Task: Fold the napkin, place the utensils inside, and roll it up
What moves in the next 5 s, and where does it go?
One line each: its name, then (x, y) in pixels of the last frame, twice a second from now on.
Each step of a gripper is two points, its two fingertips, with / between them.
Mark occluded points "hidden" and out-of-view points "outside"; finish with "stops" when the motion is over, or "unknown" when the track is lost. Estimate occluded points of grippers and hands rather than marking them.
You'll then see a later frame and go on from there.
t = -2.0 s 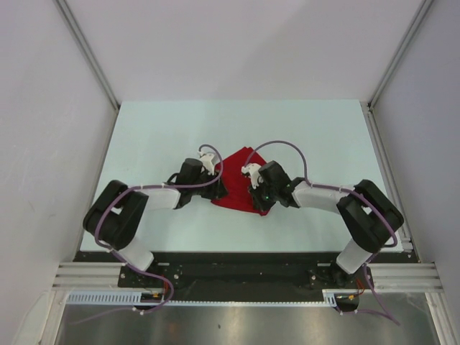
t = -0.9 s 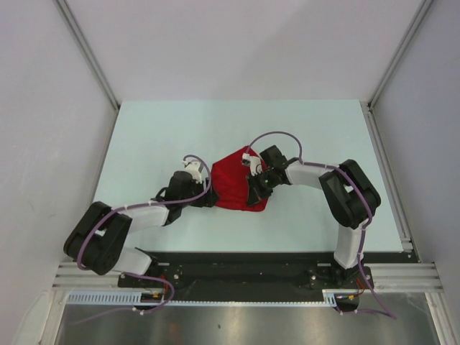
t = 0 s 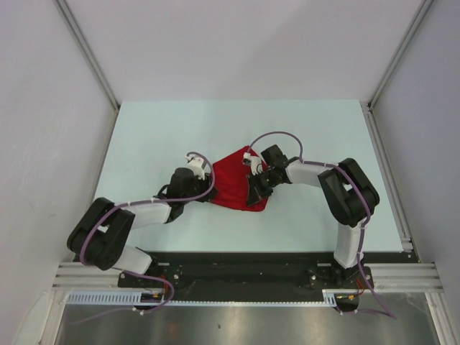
robot's right gripper: (248, 205)/(248, 205) (246, 205)/(249, 204) (256, 205)/(269, 199) (254, 215)/(270, 207) (261, 202)/(268, 201) (264, 201)/(264, 201) stops

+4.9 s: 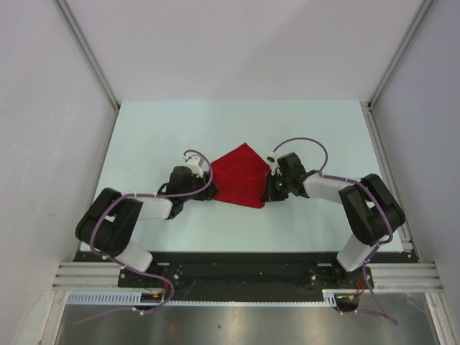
red cloth napkin: (241, 179) (241, 178) (242, 178) (242, 178) (242, 178) (242, 178) (243, 179) (245, 185) (247, 189) stops
robot's left gripper: (209, 188)/(218, 189) (215, 189)/(215, 189) (216, 190)/(216, 190) (216, 190)/(216, 190) (217, 190)/(217, 190) (218, 189)/(218, 189) (211, 187)/(222, 185) (199, 190)/(214, 188) (210, 191)/(222, 189) (220, 193)/(220, 193) (220, 194)/(220, 194)
robot's right gripper: (262, 201)/(262, 201) (261, 200)/(262, 200) (240, 194)/(254, 183) (236, 208)/(242, 197) (240, 201)/(243, 196) (239, 199)/(239, 198) (237, 200)/(237, 200) (237, 208)/(237, 208) (239, 211)/(239, 211) (239, 211)/(239, 211) (230, 208)/(239, 198)

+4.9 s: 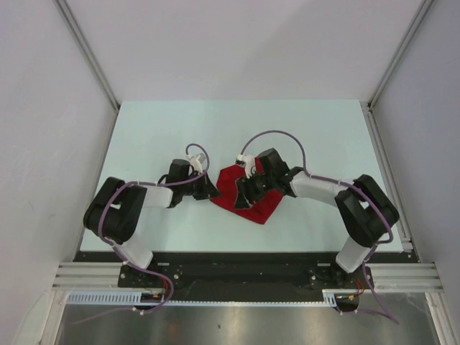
robot's left gripper: (220, 194)/(220, 194) (220, 194)/(220, 194) (221, 194)/(221, 194) (212, 185)/(223, 182) (210, 196)/(222, 193) (211, 196)/(223, 195) (220, 203)/(233, 204) (215, 210)/(231, 211) (224, 210)/(238, 210) (224, 191)/(239, 192) (219, 190)/(234, 190)

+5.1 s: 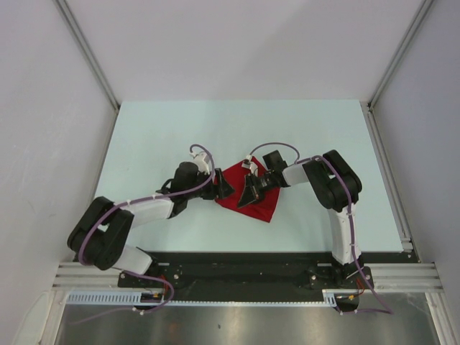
robot's left gripper: (220, 189)/(234, 189) (228, 192)/(240, 193) (222, 198)/(235, 200) (208, 194)/(224, 196) (217, 216)/(232, 216) (229, 202)/(242, 202) (231, 196)/(243, 196) stops
robot's right gripper: (239, 207)/(239, 207) (239, 207)/(239, 207) (239, 207)/(239, 207) (239, 207)/(239, 207) (239, 207)/(239, 207) (239, 207)/(239, 207) (239, 207)/(239, 207) (238, 204)/(242, 206) (257, 197)/(265, 197) (253, 200)/(266, 191) (245, 219)/(255, 206)

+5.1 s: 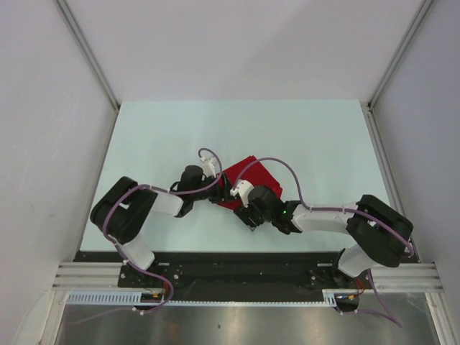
robot's left gripper: (232, 196)/(242, 195) (232, 196)/(242, 194) (231, 196)/(242, 194) (231, 195)/(242, 194) (215, 185)/(228, 182) (202, 194)/(217, 192) (210, 192)/(220, 190) (215, 194)/(218, 194) stops
robot's right gripper: (244, 219)/(255, 206) (238, 216)/(247, 202) (244, 209)/(249, 203) (241, 209)/(245, 205) (239, 207)/(241, 206) (240, 206)/(241, 205) (240, 206)/(241, 205) (240, 206)/(241, 205) (244, 209)/(252, 205) (254, 214)/(265, 206) (250, 215)/(262, 205)

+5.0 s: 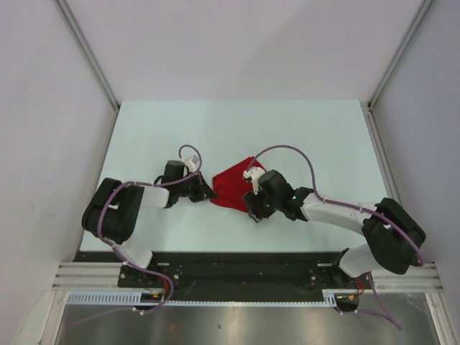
red cloth napkin: (247, 189) (247, 188) (246, 188) (247, 190) (247, 194) stops
robot's left gripper: (217, 195)/(217, 195) (217, 196)/(217, 196) (217, 195)/(217, 195) (204, 181)/(216, 177) (210, 192)/(222, 189) (218, 192)/(228, 190) (225, 200)/(225, 200) (224, 201)/(224, 201) (223, 201)/(223, 201) (223, 201)/(223, 201) (212, 194)/(224, 190)
robot's right gripper: (250, 215)/(261, 205) (237, 208)/(248, 196) (241, 204)/(244, 201) (241, 206)/(242, 205) (239, 212)/(240, 212) (238, 215)/(239, 215) (238, 213)/(241, 212) (226, 218)/(235, 205) (233, 218)/(240, 206) (234, 216)/(236, 211) (235, 212)/(236, 211)

